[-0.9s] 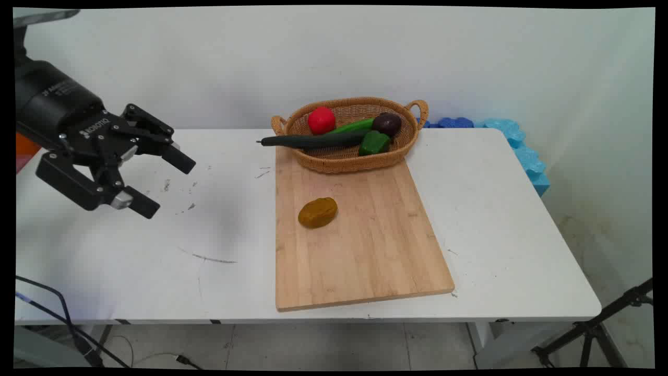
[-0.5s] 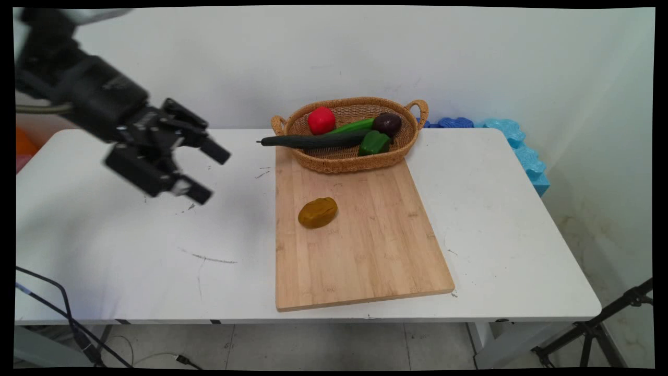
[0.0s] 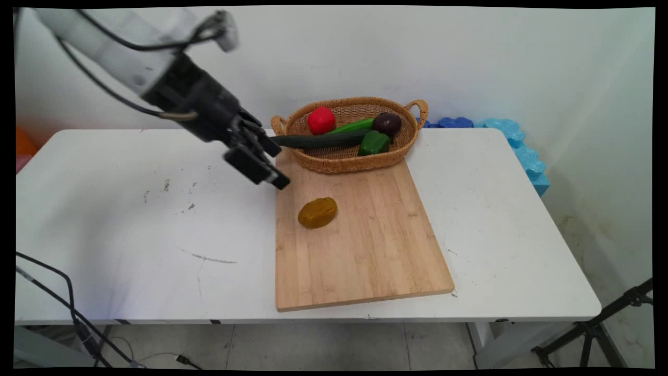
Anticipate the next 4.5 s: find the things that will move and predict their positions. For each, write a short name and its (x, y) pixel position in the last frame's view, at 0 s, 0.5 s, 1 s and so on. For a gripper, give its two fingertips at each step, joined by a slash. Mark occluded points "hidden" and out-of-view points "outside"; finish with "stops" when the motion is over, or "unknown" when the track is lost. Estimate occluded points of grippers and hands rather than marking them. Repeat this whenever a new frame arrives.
brown potato: (317, 213) (317, 213) (317, 213) (318, 212) (320, 210) (323, 201) (330, 167) (335, 140) (337, 129) (339, 137)
black robot gripper: (286, 185)/(278, 151) (300, 198)/(291, 169) (314, 211)/(305, 187) (321, 216)/(312, 196) (324, 215)/(315, 198) (327, 208)/(319, 194) (334, 174)/(326, 161) (339, 145)/(331, 134) (341, 134)/(333, 123) (344, 142)/(336, 130)

